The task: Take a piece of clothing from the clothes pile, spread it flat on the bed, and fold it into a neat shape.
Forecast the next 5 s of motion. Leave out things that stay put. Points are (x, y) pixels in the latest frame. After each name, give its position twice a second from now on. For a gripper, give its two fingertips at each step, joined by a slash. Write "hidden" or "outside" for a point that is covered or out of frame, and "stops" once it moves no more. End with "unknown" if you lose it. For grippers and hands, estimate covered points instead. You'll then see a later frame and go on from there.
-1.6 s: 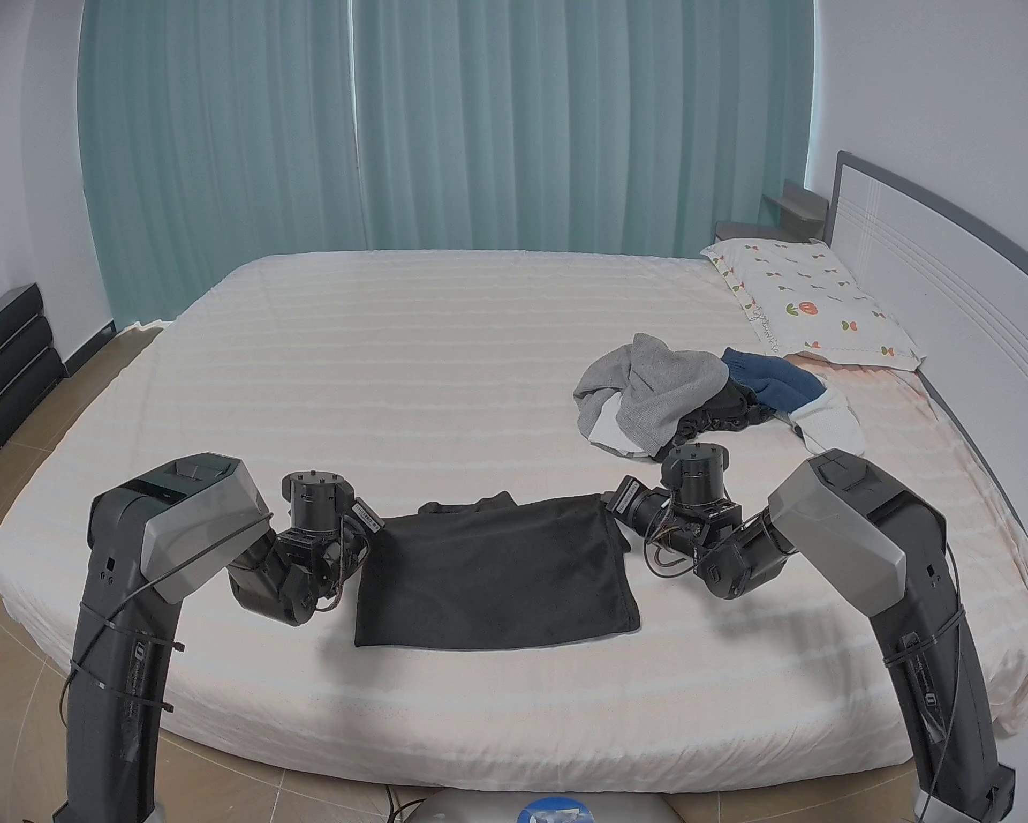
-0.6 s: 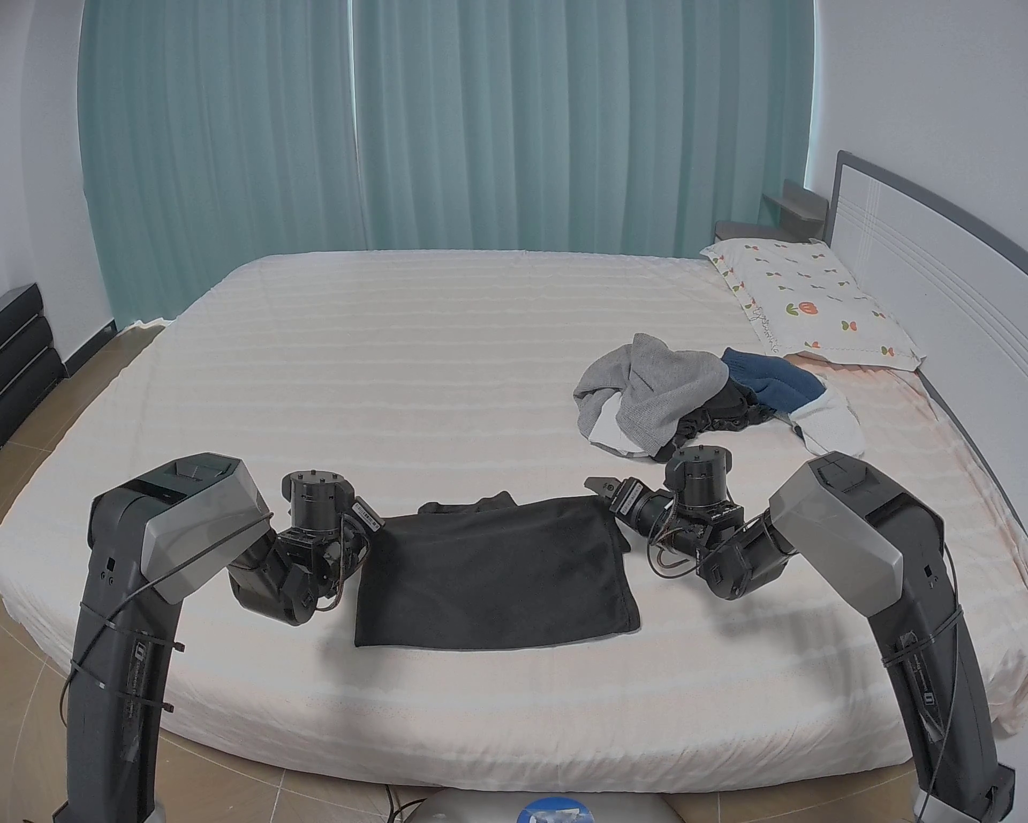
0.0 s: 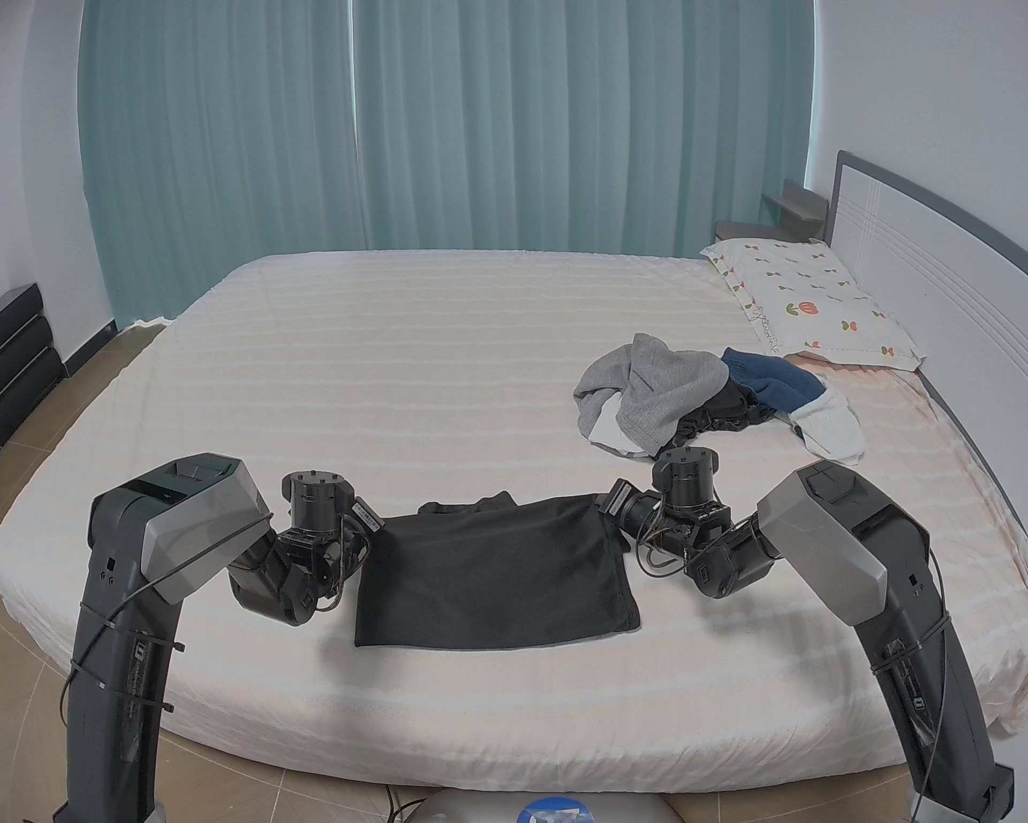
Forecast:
robot's left gripper: (357, 522)/(359, 519) (357, 518)/(359, 515) (356, 516)/(359, 514) (359, 516)/(361, 514) (340, 536)/(382, 493) (338, 546)/(378, 501) (335, 574)/(380, 537) (358, 585)/(408, 556) (377, 575)/(393, 564) (375, 556)/(379, 553) (374, 557)/(378, 554)
robot's right gripper: (604, 491)/(606, 493) (614, 482)/(616, 484) (614, 481)/(616, 483) (613, 485)/(616, 486) (596, 468)/(639, 501) (653, 489)/(693, 529) (701, 488)/(722, 541) (702, 509)/(727, 558) stops

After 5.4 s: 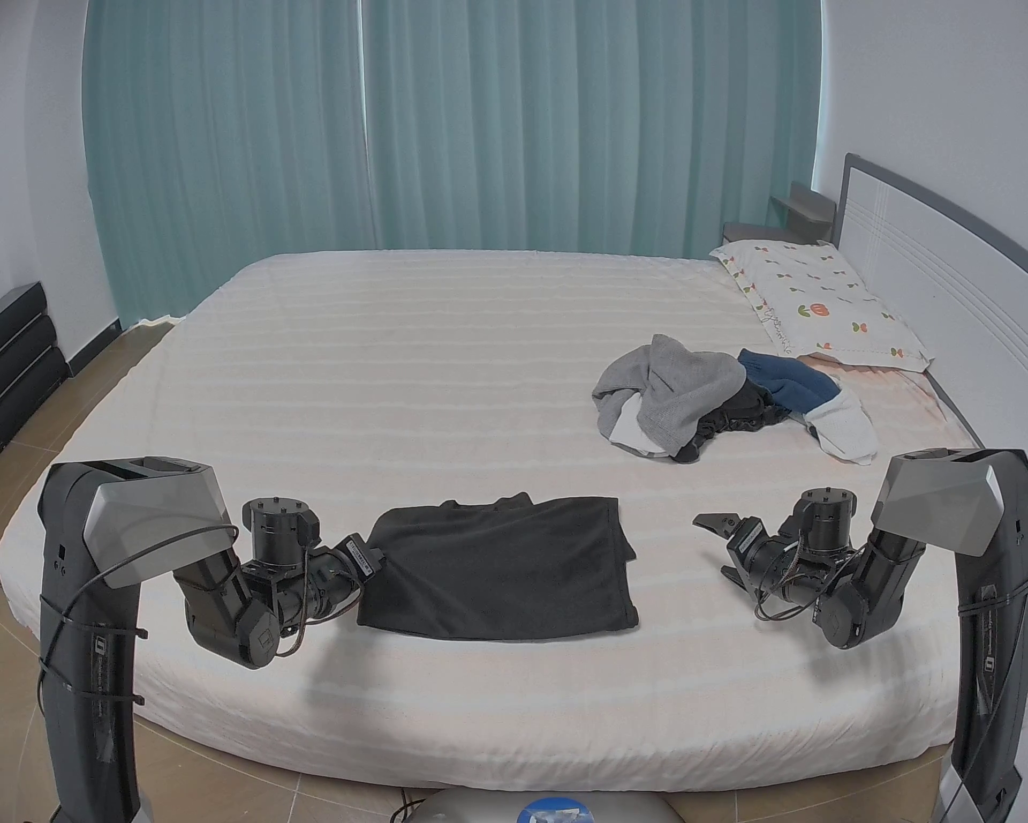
black shirt: (501, 569) (502, 571) (504, 574) (507, 577) (513, 582) stops
robot's left gripper: (373, 557)/(376, 554) (372, 556)/(375, 553) (373, 557)/(376, 554) (379, 564)/(382, 561) (386, 573)/(389, 570) (365, 590)/(414, 556) (322, 558)/(372, 522) (264, 544)/(320, 509) (188, 514)/(246, 476) (92, 548)/(151, 522) (8, 609)/(57, 610)
robot's right gripper: (701, 513)/(726, 561) (700, 514)/(725, 562) (698, 513)/(724, 559) (698, 516)/(724, 562) (699, 516)/(725, 563) (699, 517)/(725, 564) (698, 512)/(724, 557) (699, 529)/(730, 570) (748, 484)/(792, 522) (869, 502)/(917, 522) (950, 601)/(999, 590)

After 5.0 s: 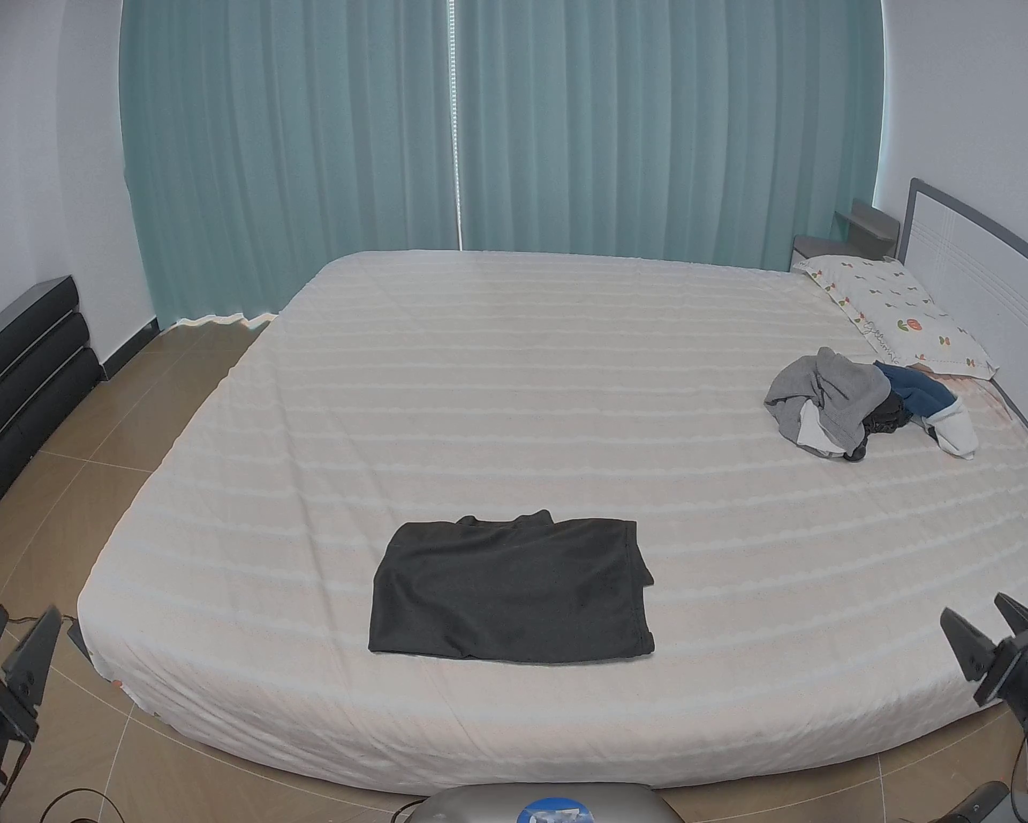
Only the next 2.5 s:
robot's left gripper: (8, 609)/(57, 610) (8, 659)/(69, 685) (60, 682)/(134, 738) (80, 694)/(155, 762) (47, 685)/(117, 721) (47, 685)/(116, 720)
robot's right gripper: (950, 601)/(999, 590) (982, 670)/outside (985, 671)/outside (964, 694)/(1023, 648) (968, 689)/(1023, 653) (970, 687)/(1022, 654)

